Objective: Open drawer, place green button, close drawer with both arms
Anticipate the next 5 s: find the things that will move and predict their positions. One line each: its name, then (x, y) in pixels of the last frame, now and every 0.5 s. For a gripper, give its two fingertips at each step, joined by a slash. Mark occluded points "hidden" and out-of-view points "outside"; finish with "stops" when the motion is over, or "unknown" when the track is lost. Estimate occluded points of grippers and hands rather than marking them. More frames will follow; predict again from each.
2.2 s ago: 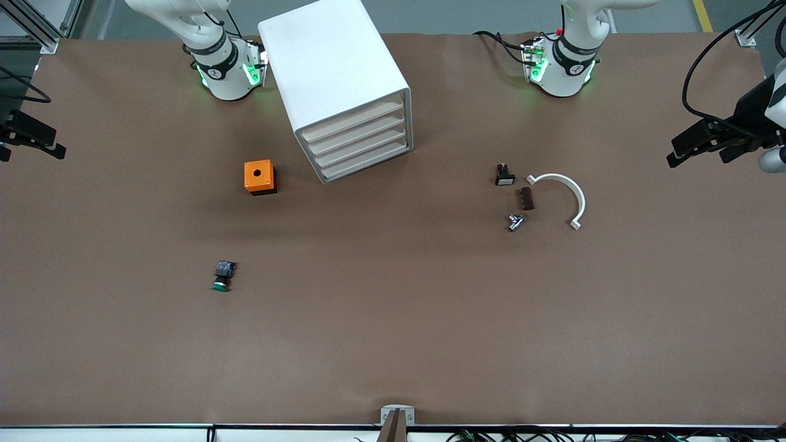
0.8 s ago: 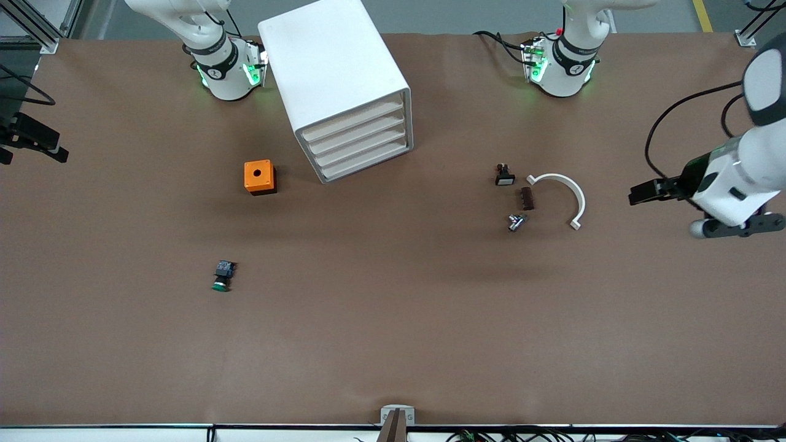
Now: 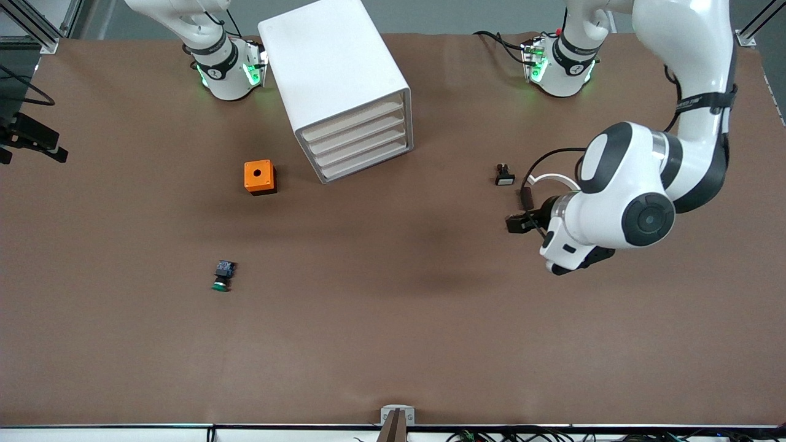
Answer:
robot's left gripper: (513, 221)/(549, 208) (459, 221)/(484, 195) (421, 211)/(435, 178) (409, 204)/(416, 173) (401, 190)/(404, 165) (389, 168)/(391, 153) (383, 158)/(384, 146) (377, 147)/(376, 136) (377, 136)/(376, 129) (377, 131)/(377, 130) (380, 138)/(380, 137)
robot's right gripper: (12, 160)/(64, 158) (12, 159)/(64, 158) (11, 158)/(63, 157) (30, 175)/(79, 174) (47, 200)/(91, 201) (66, 216)/(105, 219) (113, 236)/(149, 241) (158, 254)/(192, 260) (192, 268)/(222, 275) (204, 268)/(233, 277) (209, 266)/(237, 275)

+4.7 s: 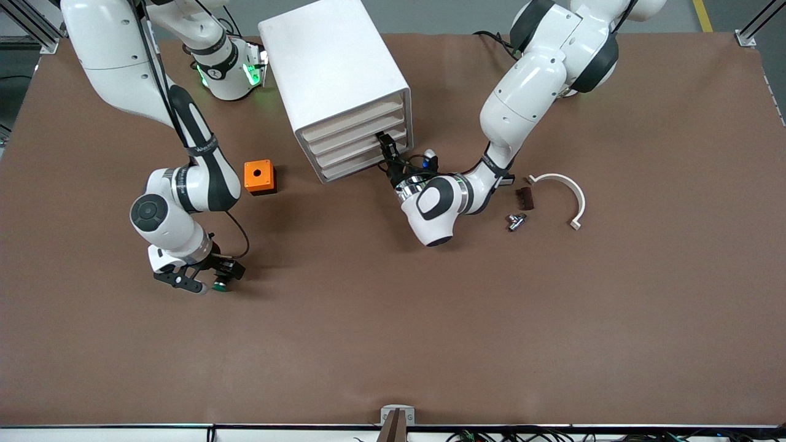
green push button: (224, 275) (224, 275) (224, 275) (224, 275) (223, 275) (221, 274) (218, 268) (247, 246) (295, 217) (332, 195) (355, 182)
white drawer: (354, 125) (359, 138) (365, 150) (368, 158) stops
robot's left gripper: (378, 133)/(378, 131) (385, 148)/(384, 147) (394, 165)/(394, 163) (399, 173)/(398, 168) (403, 197)/(410, 175) (413, 219)/(430, 190) (430, 250)/(450, 222) (450, 275)/(475, 249) (450, 281)/(479, 259) (433, 270)/(463, 250) (431, 267)/(461, 248)
robot's right gripper: (209, 267)/(238, 276) (208, 266)/(236, 275) (206, 267)/(235, 276) (206, 267)/(235, 276) (212, 267)/(234, 274) (218, 267)/(231, 271) (216, 258)/(228, 264) (246, 233)/(257, 242) (305, 204)/(314, 215) (340, 182)/(347, 194) (364, 171)/(370, 183)

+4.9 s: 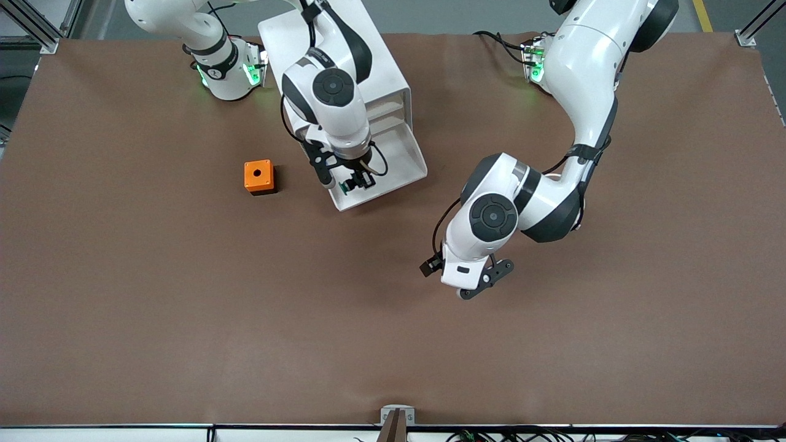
green push button: (352, 183) (365, 177) (373, 174) (383, 169) (389, 166) stops
robot's left gripper: (431, 268)/(461, 248) (431, 266)/(461, 247) (427, 260)/(458, 241) (427, 256)/(457, 238) (425, 254)/(455, 236) (425, 255)/(455, 237) (426, 256)/(456, 238) (426, 257)/(456, 239) (431, 260)/(461, 241) (433, 261)/(463, 242) (423, 252)/(453, 234)
robot's right gripper: (360, 173)/(367, 185) (372, 167)/(378, 179) (380, 164)/(385, 176) (393, 159)/(398, 171) (396, 157)/(401, 169) (397, 159)/(402, 172) (395, 152)/(405, 179) (394, 154)/(407, 180) (382, 160)/(403, 183) (348, 171)/(377, 191) (292, 170)/(329, 186)

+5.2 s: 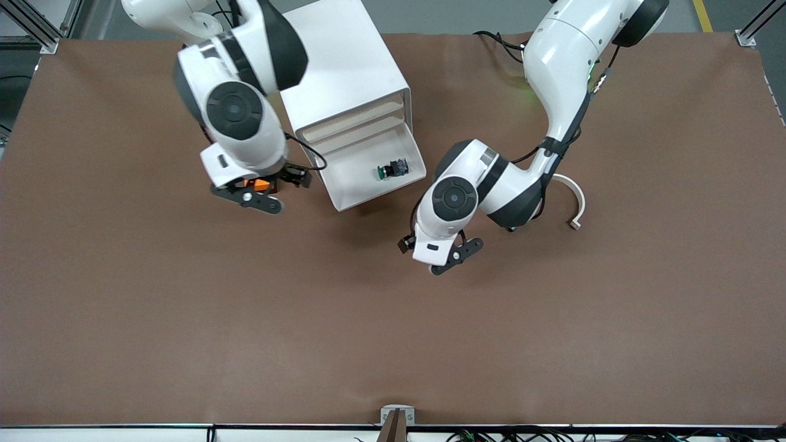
green push button: (393, 169) (393, 169) hidden hidden hidden hidden hidden hidden (379, 135) stops
white drawer: (368, 158) (368, 158) (368, 158) (367, 155) (362, 144) (356, 130) stops
robot's left gripper: (411, 245)/(441, 227) (383, 234)/(412, 217) (371, 218)/(401, 204) (365, 205)/(394, 193) (361, 191)/(390, 178) (352, 178)/(380, 163) (346, 168)/(372, 151) (343, 166)/(368, 148) (351, 192)/(378, 173) (397, 189)/(431, 168) (523, 174)/(563, 158)
robot's right gripper: (259, 169)/(299, 181) (181, 171)/(225, 179) (109, 178)/(154, 182) (69, 175)/(114, 178) (52, 176)/(98, 178) (49, 180)/(95, 181) (49, 181)/(95, 180) (42, 181)/(88, 180) (35, 182)/(82, 181) (30, 181)/(77, 181) (24, 180)/(71, 180)

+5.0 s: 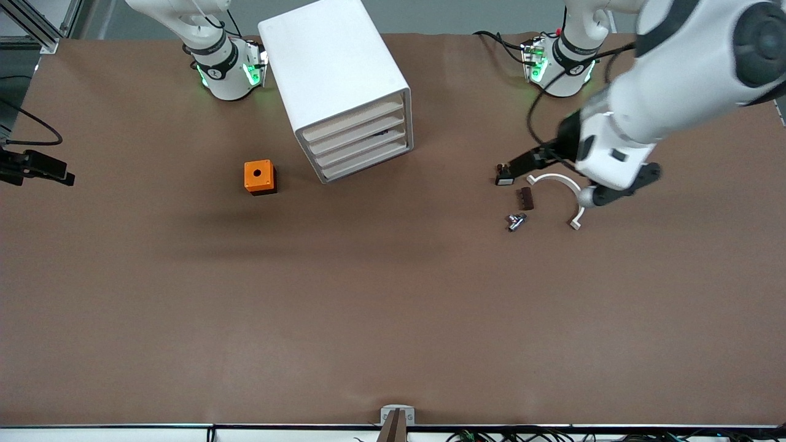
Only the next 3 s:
robot's left gripper: (512, 173)/(551, 157) (605, 173)/(647, 163) (652, 159)/(698, 153) (684, 148)/(732, 144) (695, 144)/(746, 140) (688, 158)/(740, 155) (692, 167)/(746, 163)
robot's right gripper: (24, 181)/(71, 181) (26, 174)/(73, 174) (19, 171)/(66, 172) (20, 165)/(70, 163) (12, 159)/(62, 158) (9, 148)/(60, 147) (11, 144)/(61, 143)

